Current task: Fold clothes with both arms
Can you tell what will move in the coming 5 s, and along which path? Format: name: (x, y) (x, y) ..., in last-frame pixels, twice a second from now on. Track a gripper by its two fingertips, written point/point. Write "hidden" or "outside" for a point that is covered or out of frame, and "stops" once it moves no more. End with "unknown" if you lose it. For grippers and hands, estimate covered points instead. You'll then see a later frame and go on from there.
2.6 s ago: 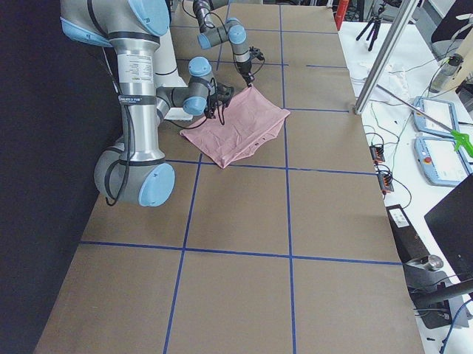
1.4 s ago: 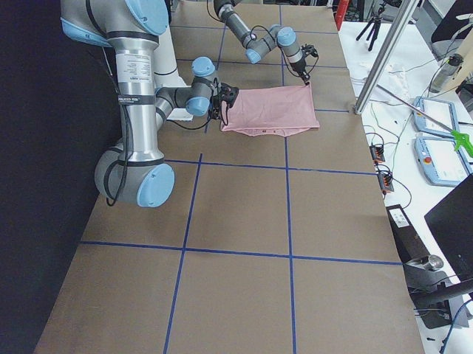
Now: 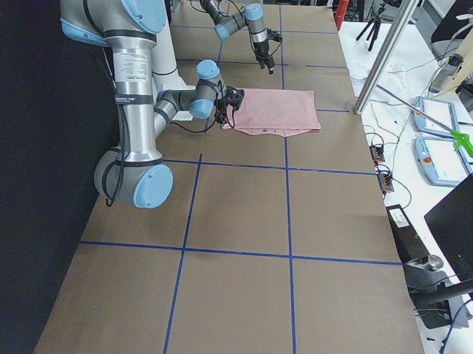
robot's left gripper: (263, 70)/(271, 75) (224, 80)/(233, 86) (217, 87)/(226, 93) (221, 88)/(230, 94) (223, 89)/(231, 94) (224, 90)/(230, 94) (228, 90)/(228, 91) (229, 87)/(230, 88) stops
robot's right gripper: (233, 107)/(226, 122) (233, 108)/(227, 124) (234, 108)/(227, 124) (234, 108)/(228, 124) (235, 107)/(228, 123) (235, 107)/(229, 123) (236, 109)/(229, 124) (239, 114)/(231, 128) (242, 115)/(233, 127) (239, 119)/(231, 131) (236, 121)/(228, 132)

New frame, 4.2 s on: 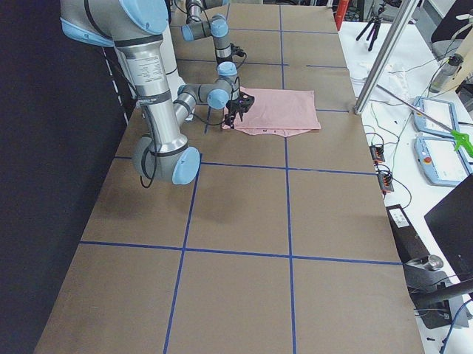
pink cloth: (273, 111) (273, 111) (273, 111) (273, 111) (273, 111) (273, 110) (269, 109) (260, 108) (260, 108) (265, 110) (269, 112)
robot's left gripper: (230, 87)/(230, 87) (230, 86)/(230, 86) (230, 86)/(230, 86) (230, 86)/(230, 86) (230, 86)/(230, 86) (230, 86)/(230, 86) (226, 81)/(226, 81) (215, 76)/(215, 76) (216, 72)/(216, 73) (238, 72)/(238, 72) (252, 78)/(252, 78)
robot's right gripper: (241, 117)/(233, 128) (237, 121)/(230, 132) (236, 121)/(228, 131) (234, 123)/(230, 129) (234, 122)/(232, 125) (234, 122)/(234, 123) (232, 116)/(232, 117) (222, 110)/(221, 111) (224, 107)/(223, 107) (247, 106)/(247, 107) (263, 110)/(262, 111)

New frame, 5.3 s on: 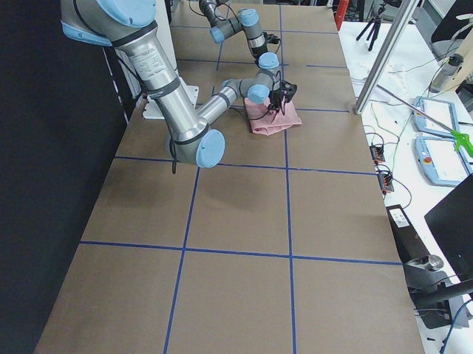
robot's left gripper: (268, 78)/(269, 78) (287, 79)/(294, 82) (289, 73)/(299, 77) (299, 50)/(306, 55) (306, 14)/(309, 22) outside outside outside stops
robot's right gripper: (279, 110)/(278, 111) (305, 116)/(302, 122) (323, 115)/(316, 129) (336, 127)/(332, 142) (324, 155)/(327, 172) (302, 186)/(307, 209) (290, 204)/(295, 229) (273, 218)/(275, 244) (265, 227)/(266, 253) (267, 216)/(267, 243) (263, 219)/(263, 246)

